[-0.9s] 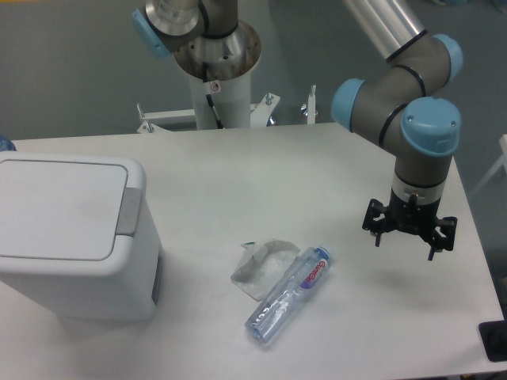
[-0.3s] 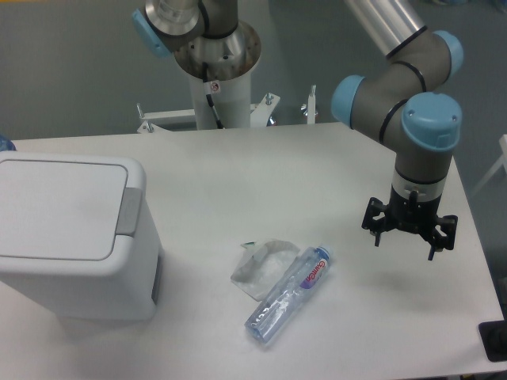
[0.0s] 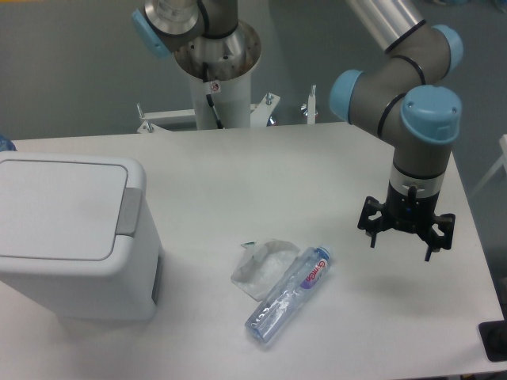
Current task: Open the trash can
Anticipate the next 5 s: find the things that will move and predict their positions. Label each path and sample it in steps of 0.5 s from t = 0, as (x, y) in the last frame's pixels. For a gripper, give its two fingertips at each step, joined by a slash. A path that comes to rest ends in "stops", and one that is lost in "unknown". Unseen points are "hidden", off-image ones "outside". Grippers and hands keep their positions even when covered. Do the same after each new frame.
gripper: (427, 256)/(377, 244) (382, 278)/(330, 272) (340, 286)/(281, 281) (271, 258)/(207, 248) (225, 226)/(165, 214) (200, 228)/(140, 214) (196, 230)/(137, 216) (190, 232)/(132, 217) stops

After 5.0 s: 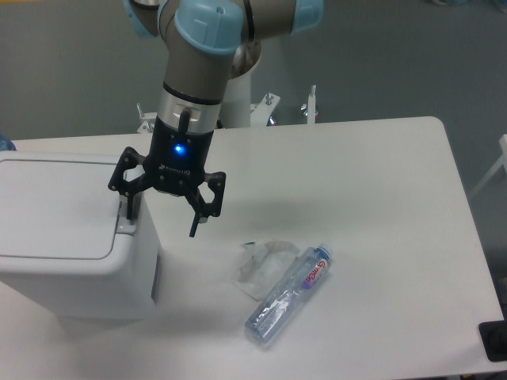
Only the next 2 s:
white trash can lid: (60, 209) (32, 196) (3, 182) stops
gripper: (190, 233)/(131, 218) (190, 233)/(132, 218) (192, 234)/(133, 220) (222, 234)/(158, 223) (338, 262)/(281, 259)

